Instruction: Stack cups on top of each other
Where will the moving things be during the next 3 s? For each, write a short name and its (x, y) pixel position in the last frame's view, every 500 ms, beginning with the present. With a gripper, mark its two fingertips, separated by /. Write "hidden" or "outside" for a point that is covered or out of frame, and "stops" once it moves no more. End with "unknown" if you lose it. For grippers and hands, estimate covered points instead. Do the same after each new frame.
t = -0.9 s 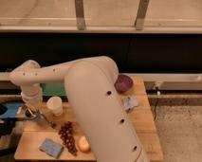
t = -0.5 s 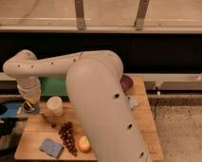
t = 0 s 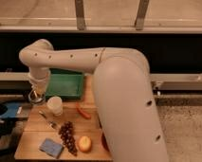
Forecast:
blue patterned cup: (37, 98) (46, 96) (51, 98) (53, 101) (54, 103) (55, 105) (55, 105)
robot's right gripper: (43, 92)/(43, 91) (52, 90)/(53, 89) (56, 93)/(57, 92) (59, 94)/(60, 93) (54, 99)/(62, 92) (52, 101)/(63, 91) (51, 101)/(62, 91)

